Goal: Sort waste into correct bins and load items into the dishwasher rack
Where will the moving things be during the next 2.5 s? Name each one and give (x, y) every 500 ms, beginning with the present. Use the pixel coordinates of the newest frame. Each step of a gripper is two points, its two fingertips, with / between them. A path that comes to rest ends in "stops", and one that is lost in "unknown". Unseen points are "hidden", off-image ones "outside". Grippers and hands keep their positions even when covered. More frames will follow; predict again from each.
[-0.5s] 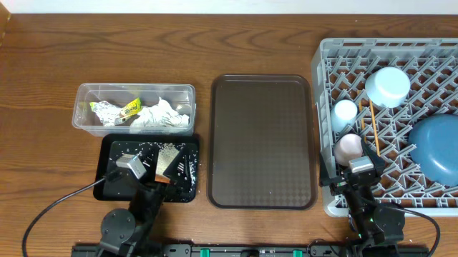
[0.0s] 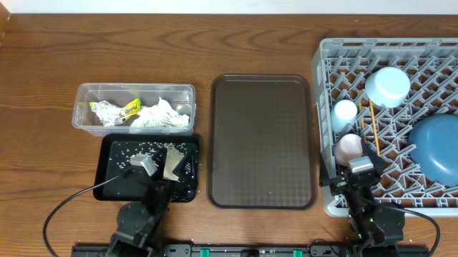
robot's left gripper: (165, 149)/(192, 150) (164, 148)/(196, 154) (161, 147)/(195, 154) (147, 146)/(182, 149) stops

